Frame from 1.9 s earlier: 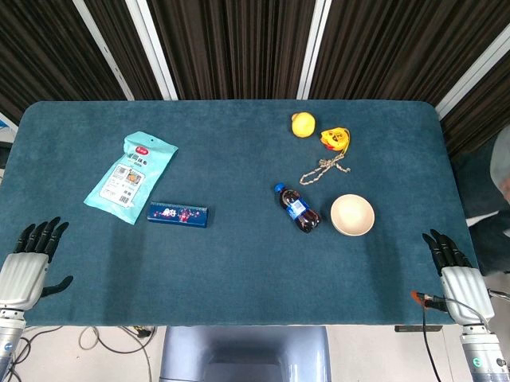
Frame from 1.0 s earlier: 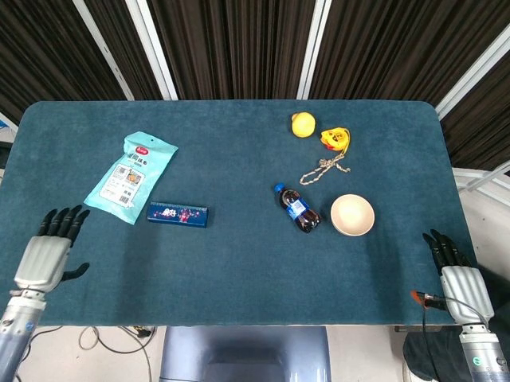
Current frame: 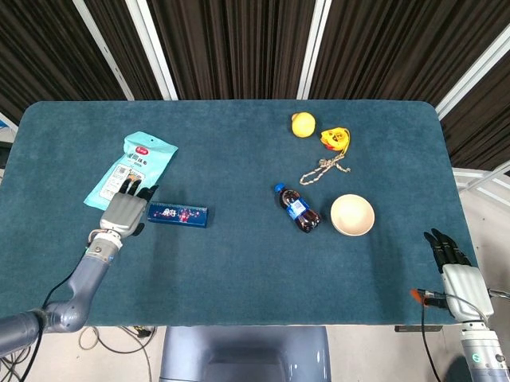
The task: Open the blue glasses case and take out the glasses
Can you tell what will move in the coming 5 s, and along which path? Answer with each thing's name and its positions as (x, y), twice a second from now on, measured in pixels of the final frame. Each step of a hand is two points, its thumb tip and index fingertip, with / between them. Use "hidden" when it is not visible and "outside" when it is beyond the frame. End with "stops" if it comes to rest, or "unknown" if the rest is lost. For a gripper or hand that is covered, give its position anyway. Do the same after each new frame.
blue glasses case: (178, 215) (178, 215) (178, 215) (178, 215) (178, 214) (179, 212) (181, 205) (181, 204) (181, 204) (175, 209) (176, 233)
thin-framed glasses: hidden hidden hidden hidden hidden (178, 215) (178, 215) (178, 215) (178, 215) (175, 221) (185, 234)
left robot hand: (143, 224)/(158, 185) (153, 224)/(169, 188) (155, 222)/(169, 188) (155, 221)/(170, 190) (156, 219)/(171, 189) (163, 205)/(173, 177) (166, 197)/(174, 168) (152, 214)/(160, 192) (146, 228)/(155, 209) (145, 240)/(153, 223) (176, 265)/(185, 249)

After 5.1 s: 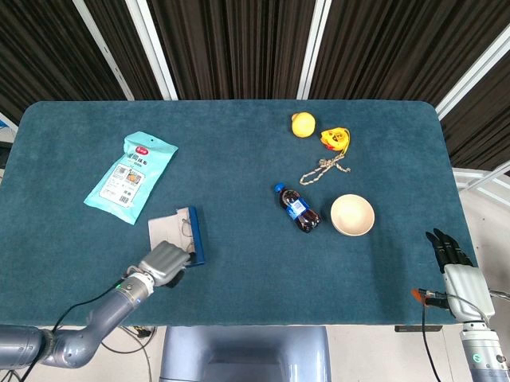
blue glasses case: (176, 238) (180, 246) (180, 251) (176, 258) (173, 261) (173, 261) (173, 261) (172, 261) (169, 253) (160, 238) (156, 234)
thin-framed glasses: (188, 236) (190, 242) (190, 245) (184, 247) (177, 247) (177, 247) (177, 247) (178, 247) (175, 240) (164, 226) (160, 224)
left robot hand: (183, 271)/(194, 255) (194, 250)/(207, 229) (189, 237)/(200, 215) (164, 239)/(172, 217) (143, 245)/(151, 217) (167, 246)/(175, 220) (176, 243)/(185, 220) (176, 243)/(185, 221) (173, 234)/(180, 213) (162, 223)/(168, 200) (158, 220)/(164, 196)

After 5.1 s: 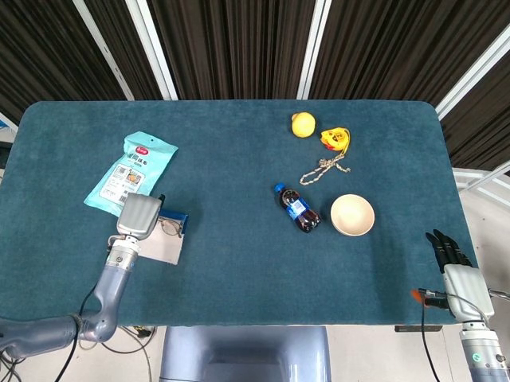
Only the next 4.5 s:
blue glasses case: (156, 235) (159, 232) (168, 227) stops
thin-framed glasses: (160, 225) (159, 245) (165, 244) (165, 244) (165, 244) (165, 244) (167, 244) (169, 245) (192, 251) (222, 261)
left robot hand: (158, 220)/(163, 197) (159, 220)/(165, 194) (168, 217)/(172, 186) (158, 228)/(162, 202) (155, 238)/(160, 217) (160, 240)/(166, 222) (166, 241)/(171, 223) (169, 242)/(174, 225) (191, 248)/(197, 232) (219, 258)/(228, 238)

